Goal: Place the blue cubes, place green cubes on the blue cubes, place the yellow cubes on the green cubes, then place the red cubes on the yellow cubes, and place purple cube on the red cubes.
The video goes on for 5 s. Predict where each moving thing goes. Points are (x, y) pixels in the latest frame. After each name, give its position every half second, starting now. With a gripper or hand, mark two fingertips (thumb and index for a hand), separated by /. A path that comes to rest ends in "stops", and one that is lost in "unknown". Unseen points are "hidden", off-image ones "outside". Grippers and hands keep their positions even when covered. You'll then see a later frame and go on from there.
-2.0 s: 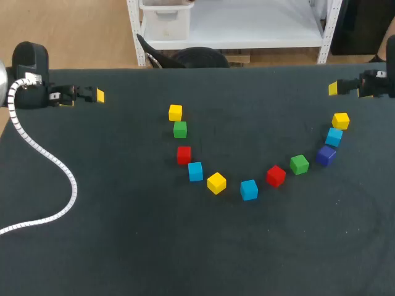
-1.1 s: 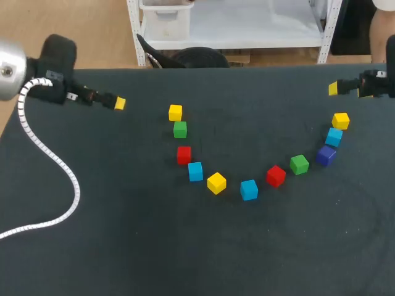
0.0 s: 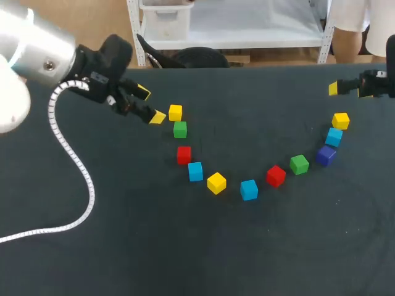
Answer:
robot's left gripper: (147, 97)/(161, 118) (149, 94)/(163, 115) (162, 86)/(171, 114) (167, 95)/(172, 121) (171, 101)/(175, 127) (164, 107)/(168, 132) (160, 108)/(165, 134) (169, 113)/(169, 140) (176, 108)/(174, 135) stops

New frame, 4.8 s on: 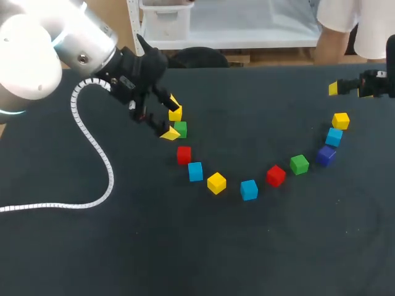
robot's right gripper: (332, 92)/(359, 94) (295, 108)/(320, 97) (287, 155)/(300, 131) (275, 174)/(274, 145) (273, 170)/(271, 146) (262, 184)/(252, 155) (265, 196)/(255, 165) (271, 204)/(261, 174) (263, 204)/(252, 174) (257, 198)/(244, 170) (255, 198)/(243, 171)

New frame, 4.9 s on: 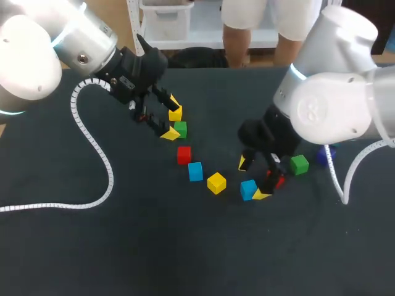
blue cube: (249, 190) (247, 188) (245, 186) (244, 169) (241, 152) (244, 152) (247, 153) (241, 152) (230, 150) (224, 149) (220, 146)
hand on the left: outside outside outside outside (188, 60)/(178, 62) (153, 47)/(142, 49) (146, 33)/(136, 38) outside (172, 9)/(167, 15) outside outside
robot's right gripper: (256, 197)/(243, 170) (252, 193)/(244, 177) (251, 193)/(248, 184) (247, 175)/(247, 167) (243, 155)/(243, 145) (251, 160)/(251, 149) (253, 162)/(253, 151) (244, 159)/(245, 148) (234, 157)/(235, 148) (227, 156)/(228, 147) (224, 152)/(225, 143)

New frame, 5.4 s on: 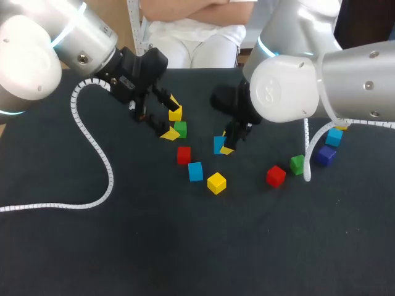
robot's right gripper: (224, 152)/(225, 143) (225, 153)/(225, 144) (224, 150)/(225, 142) (228, 153)/(229, 145) (224, 155)/(225, 146) (226, 152)/(227, 143) (224, 153)/(225, 144) (223, 152)/(224, 143) (223, 154)/(224, 143) (225, 158)/(229, 135) (242, 149)/(245, 125)

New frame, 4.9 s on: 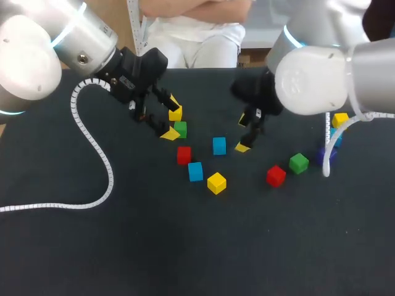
robot's right gripper: (240, 149)/(243, 126) (259, 143)/(264, 119) (273, 142)/(281, 118) (290, 143)/(299, 118) (306, 148)/(312, 123) (311, 140)/(312, 114) (327, 144)/(332, 119) (335, 144)/(342, 119) (335, 146)/(343, 121) (362, 149)/(365, 124) (349, 149)/(350, 124)

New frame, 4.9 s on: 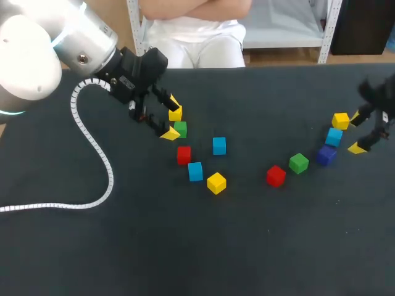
yellow cube: (341, 121) (341, 121) (341, 121) (340, 120) (340, 119) (339, 118) (338, 117) (338, 117) (338, 117) (335, 117) (332, 116)
robot's right gripper: (352, 150)/(353, 125) (350, 150)/(350, 125) (343, 150)/(344, 126) (340, 149)/(342, 125) (341, 146)/(342, 128) (338, 149)/(339, 126) (335, 146)/(335, 128) (346, 140)/(347, 128) (354, 145)/(353, 119) (350, 142)/(345, 117) (351, 147)/(346, 123)

